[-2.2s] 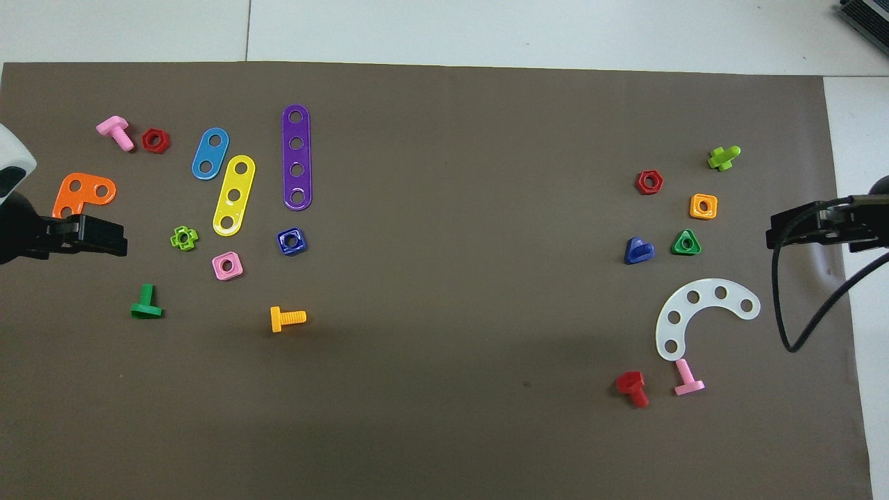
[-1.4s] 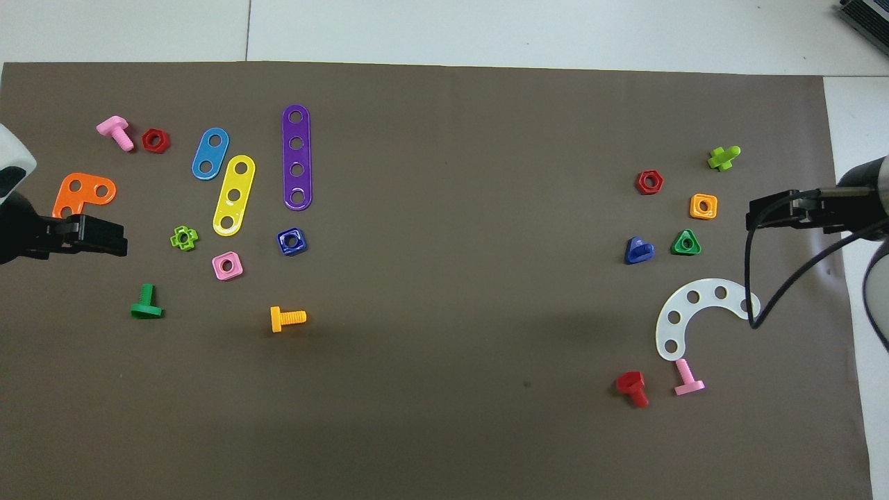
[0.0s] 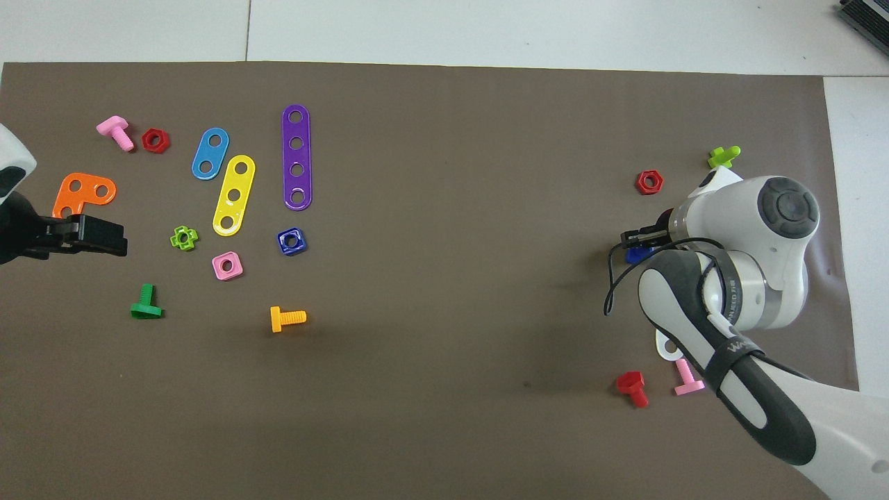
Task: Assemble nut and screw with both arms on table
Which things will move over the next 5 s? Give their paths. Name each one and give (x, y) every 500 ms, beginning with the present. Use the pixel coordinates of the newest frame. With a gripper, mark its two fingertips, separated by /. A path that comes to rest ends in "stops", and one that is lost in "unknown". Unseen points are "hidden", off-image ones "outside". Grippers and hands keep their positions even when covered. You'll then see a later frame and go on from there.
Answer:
blue triangular-head screw: (638, 251) (638, 251) (638, 251) (638, 251) (638, 251) (638, 251) (638, 251) (637, 247) (578, 225) (454, 224) hidden
robot's right gripper: (653, 236)/(627, 240) (652, 234)/(626, 238) (651, 234)/(626, 238) (639, 236)/(639, 237) (644, 233)/(638, 234) (662, 242)/(625, 247) (649, 246)/(638, 248) (650, 237)/(641, 238) (548, 217)/(536, 215) (437, 234)/(426, 231) (425, 240)/(415, 238)

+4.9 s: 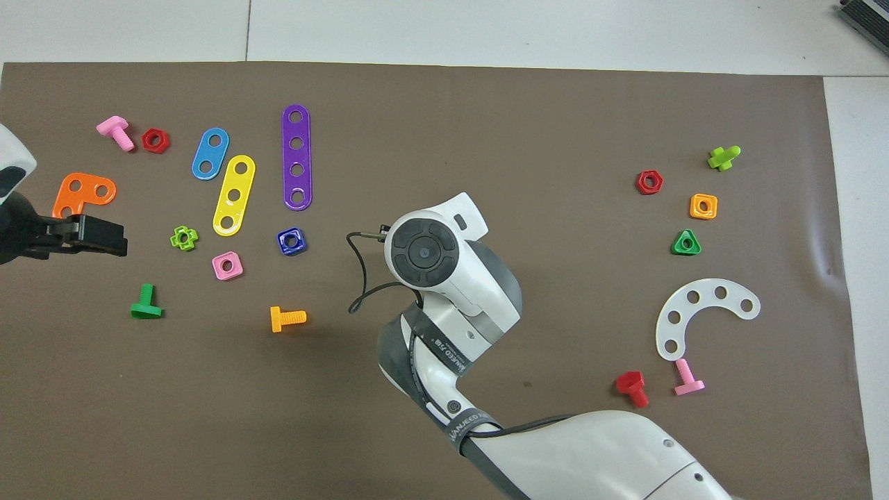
blue square nut: (292, 242) (292, 242) (292, 242) (292, 242) (292, 242) (292, 242) (292, 242) (291, 241) (289, 237) (287, 233) (295, 220)
robot's left gripper: (118, 245)/(43, 249) (128, 246)/(54, 249) (125, 236)/(50, 239) (143, 240)/(76, 244) (230, 213)/(173, 222) (276, 211)/(229, 227) (300, 224)/(262, 240) (304, 233)/(272, 247) (307, 237)/(281, 248) (302, 238)/(279, 247) (304, 211)/(281, 219)
robot's right gripper: (425, 240)/(415, 238) (425, 242)/(414, 240) (459, 222)/(411, 208) (603, 185)/(544, 165) (762, 206)/(693, 192) (845, 244)/(770, 234) (847, 237)/(771, 229) (856, 238)/(780, 236) stops

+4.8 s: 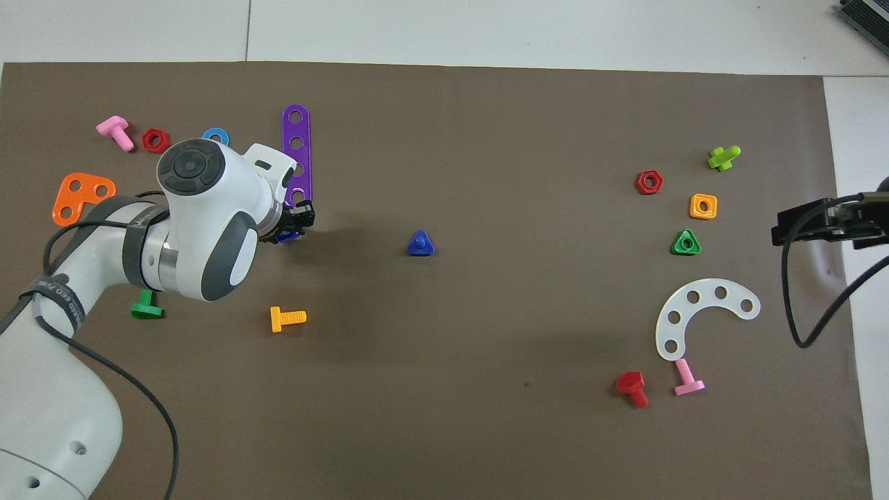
blue square nut: (286, 231) (306, 206) (394, 202) hidden hidden hidden hidden hidden (418, 244) stops
robot's left gripper: (298, 225)/(275, 234) (344, 196)/(320, 202) (405, 200)/(380, 204) (420, 224)/(395, 226) (429, 230)/(404, 233) (433, 235)/(408, 238) (432, 239)/(407, 242) (431, 245)/(406, 247) (434, 246)/(408, 249) (438, 238)/(396, 244) (347, 177)/(301, 190)

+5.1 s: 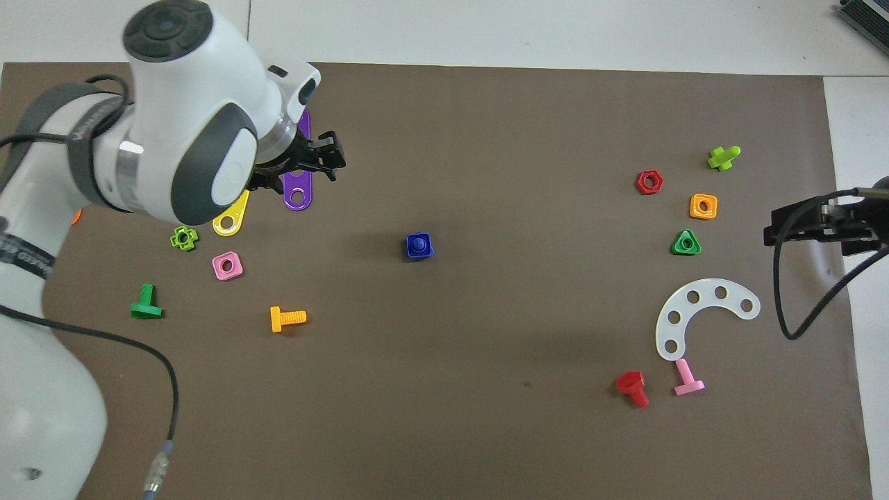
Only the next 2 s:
robot's left gripper: (329, 173)/(282, 186) (178, 168)/(123, 178) (100, 190)/(29, 197) (100, 243)/(22, 247) (98, 233)/(20, 234)

